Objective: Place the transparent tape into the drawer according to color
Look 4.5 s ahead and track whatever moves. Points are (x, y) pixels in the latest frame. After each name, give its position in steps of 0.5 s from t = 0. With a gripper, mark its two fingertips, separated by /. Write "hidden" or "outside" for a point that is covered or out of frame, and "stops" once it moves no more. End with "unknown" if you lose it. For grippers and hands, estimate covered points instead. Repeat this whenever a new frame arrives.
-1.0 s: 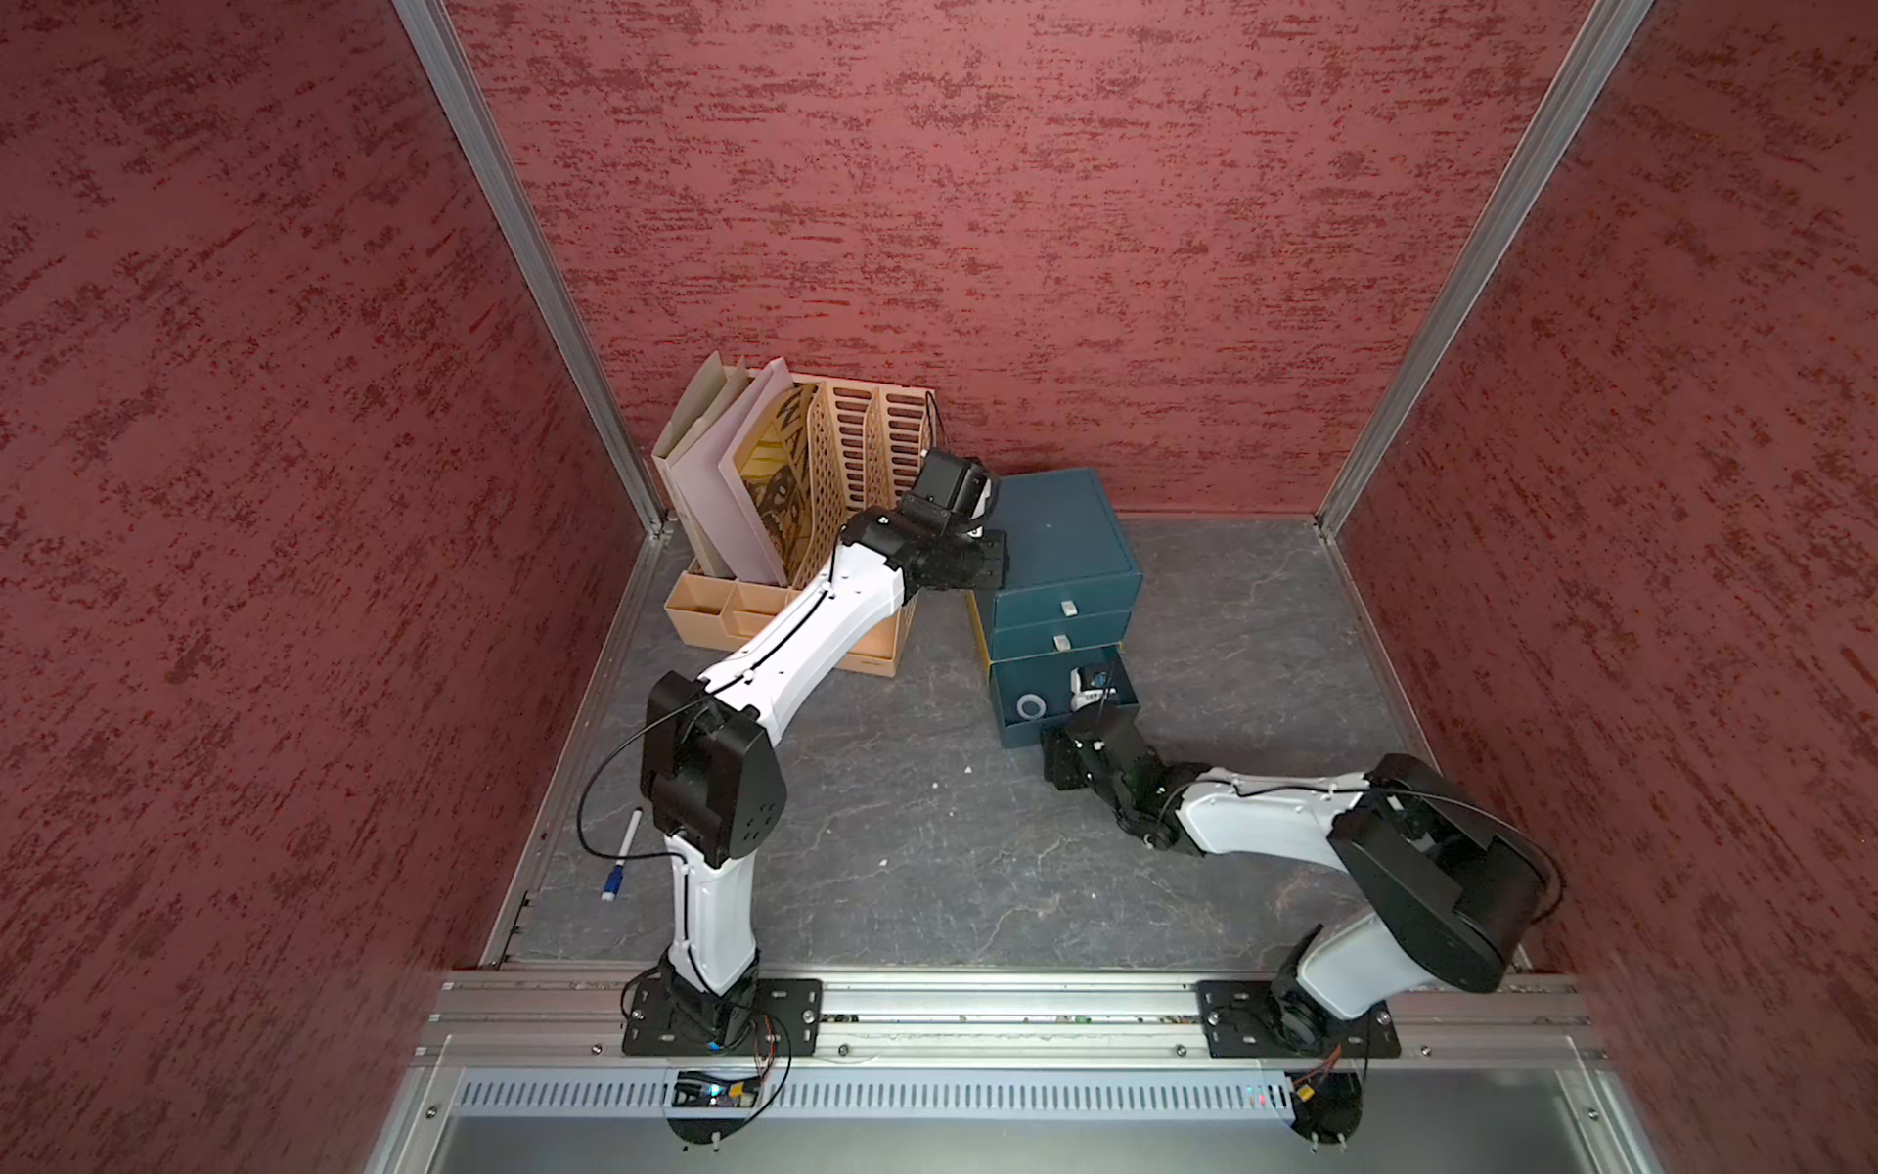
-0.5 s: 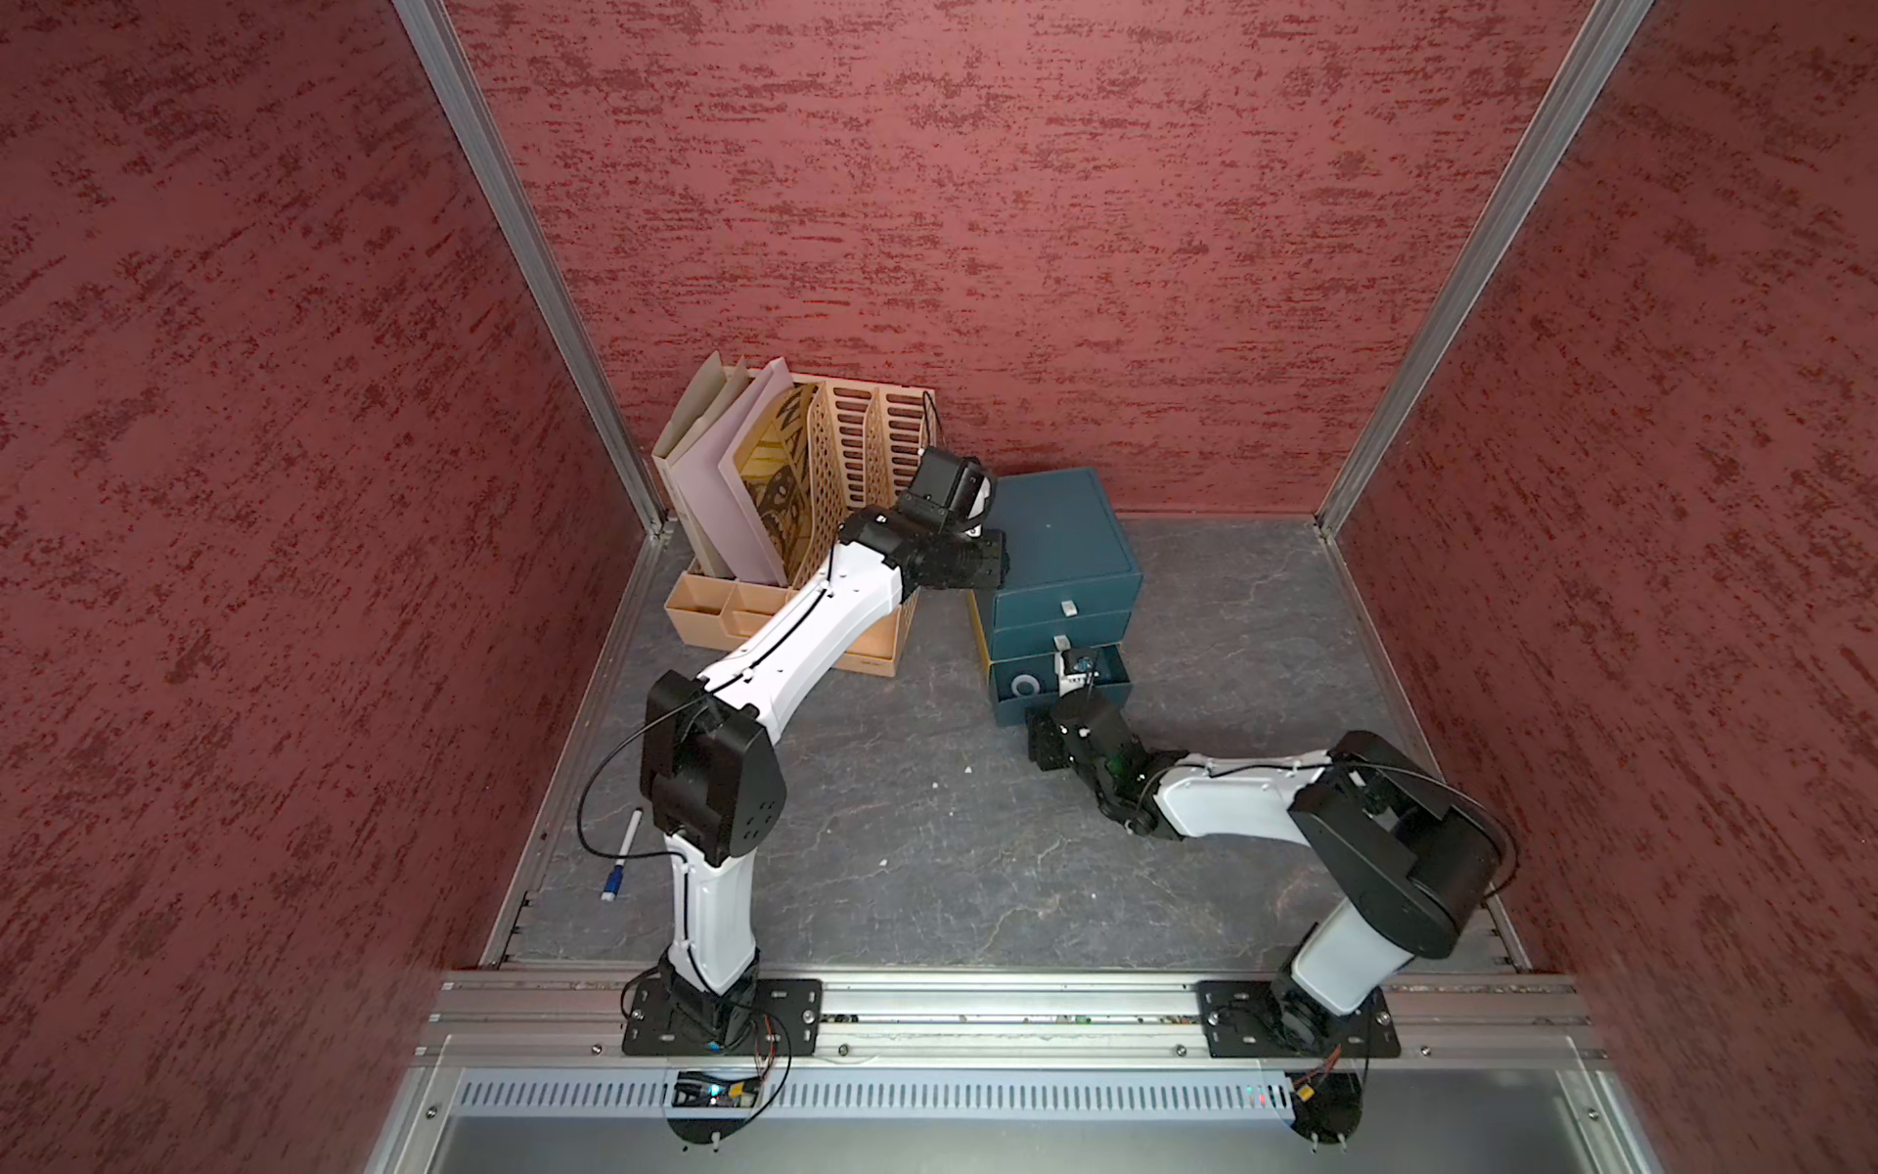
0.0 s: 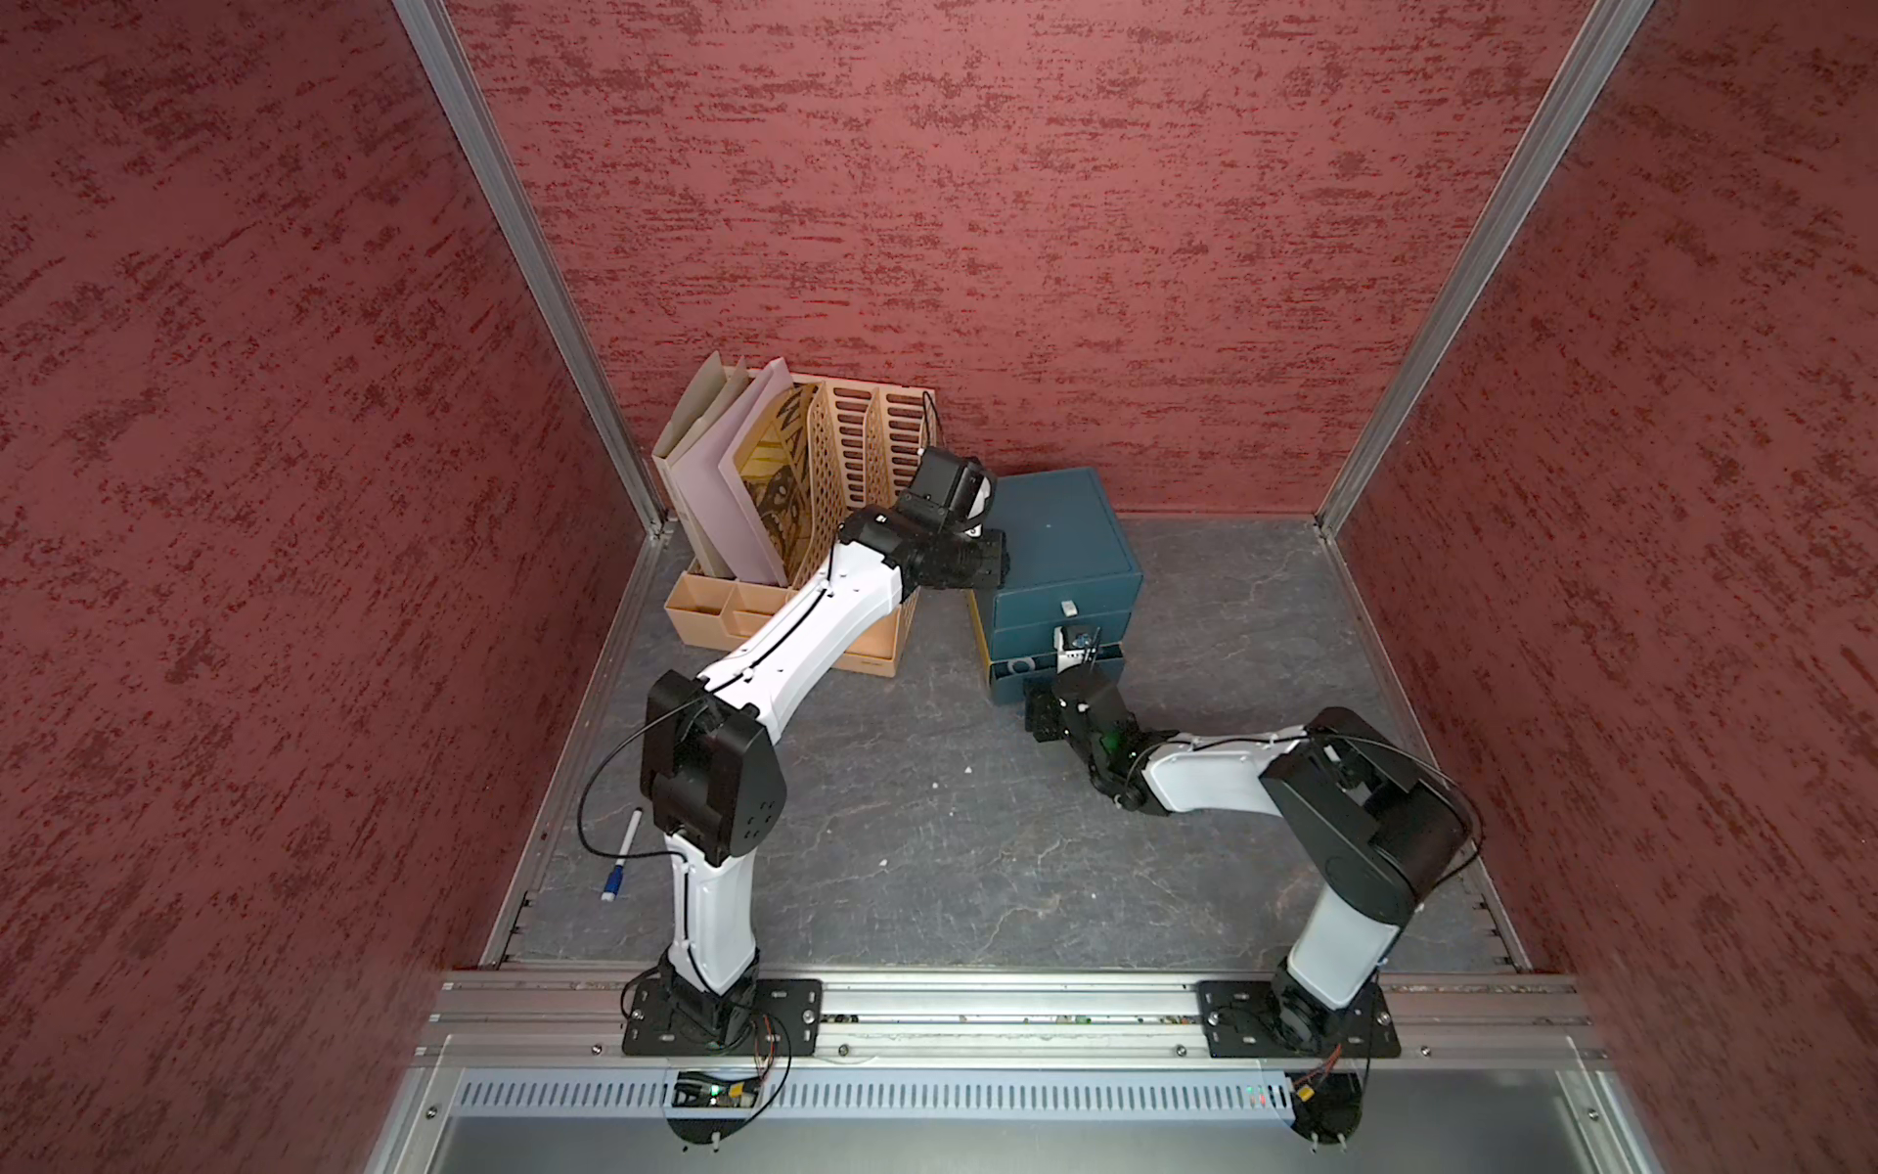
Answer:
robot's left gripper: (976, 564)/(1006, 565) (979, 564)/(1008, 565) (979, 563)/(1008, 564) (980, 563)/(1008, 564) (967, 564)/(1019, 566) (894, 582)/(966, 588) (793, 665)/(861, 662) (745, 647)/(814, 644) (741, 664)/(807, 661) (739, 647)/(806, 646)
robot's right gripper: (1029, 681)/(1073, 678) (1030, 670)/(1073, 667) (1030, 669)/(1073, 664) (1025, 664)/(1069, 659) (1022, 664)/(1084, 659) (1061, 675)/(1128, 670) (1172, 644)/(1246, 652) (1220, 652)/(1292, 668) (1209, 660)/(1281, 671) (1201, 658)/(1272, 665)

